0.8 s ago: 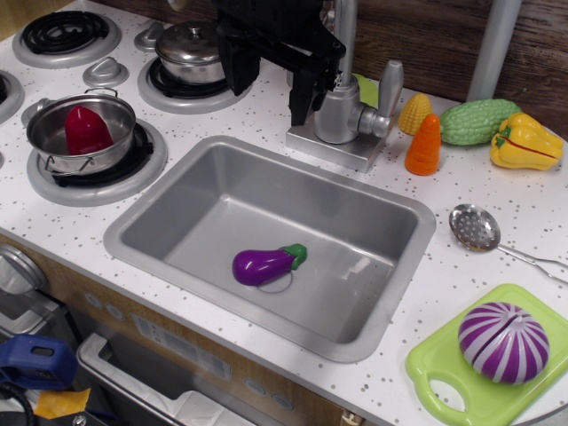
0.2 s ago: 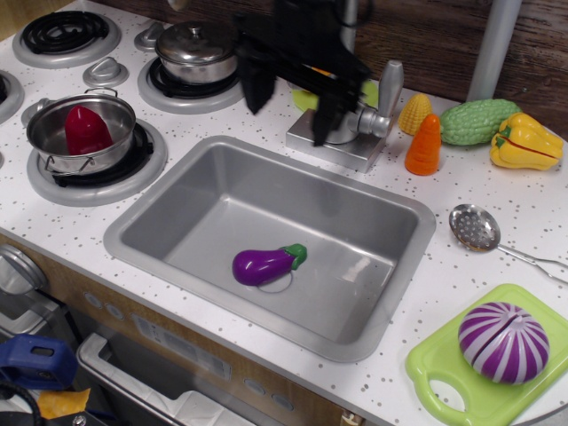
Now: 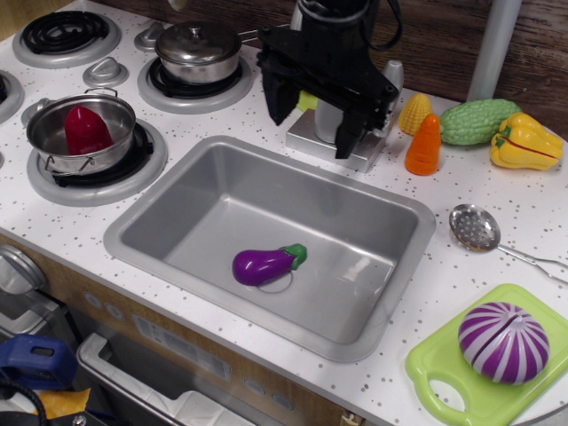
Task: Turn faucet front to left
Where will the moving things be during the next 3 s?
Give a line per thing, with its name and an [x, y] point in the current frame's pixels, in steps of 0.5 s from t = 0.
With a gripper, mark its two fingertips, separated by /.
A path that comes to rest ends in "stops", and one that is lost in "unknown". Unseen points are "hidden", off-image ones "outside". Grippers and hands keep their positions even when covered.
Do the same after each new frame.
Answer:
gray faucet spout: [323, 46] [323, 46] [314, 42] [304, 36] [302, 30] [301, 24] [301, 23]
black robot gripper: [278, 123]/[342, 158] [301, 103]/[362, 138] [295, 82]/[349, 117] [276, 65]/[324, 102] [265, 51]/[308, 87] [258, 40]/[297, 75] [256, 40]/[292, 75]

